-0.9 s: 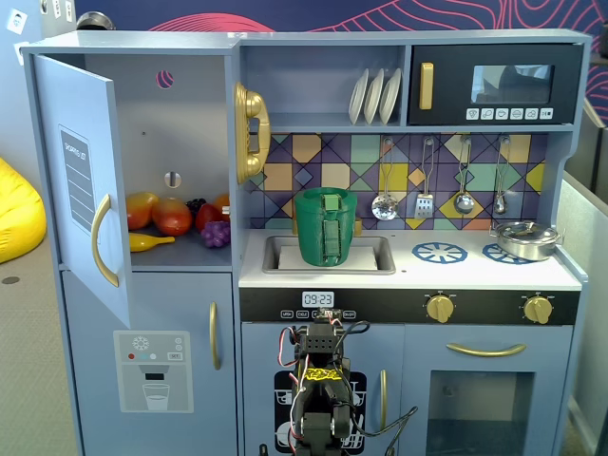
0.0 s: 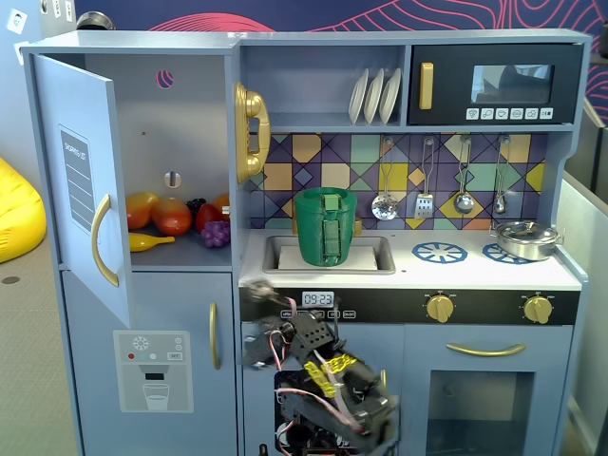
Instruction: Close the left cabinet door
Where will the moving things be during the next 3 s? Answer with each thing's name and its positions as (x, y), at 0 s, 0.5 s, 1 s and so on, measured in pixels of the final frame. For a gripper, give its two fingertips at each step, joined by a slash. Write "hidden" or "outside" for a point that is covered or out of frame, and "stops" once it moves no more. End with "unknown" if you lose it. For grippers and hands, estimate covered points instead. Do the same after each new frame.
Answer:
blue cabinet door with shopping list: (82, 182) (82, 182) (82, 182) (110, 174) (132, 166) (136, 162) (136, 162)
black robot gripper: (245, 345)/(245, 360) (117, 361)/(116, 375) (43, 325)/(38, 339) (99, 277)/(91, 289) (148, 242)/(137, 251) (230, 298)/(224, 309) (302, 348)/(302, 360)

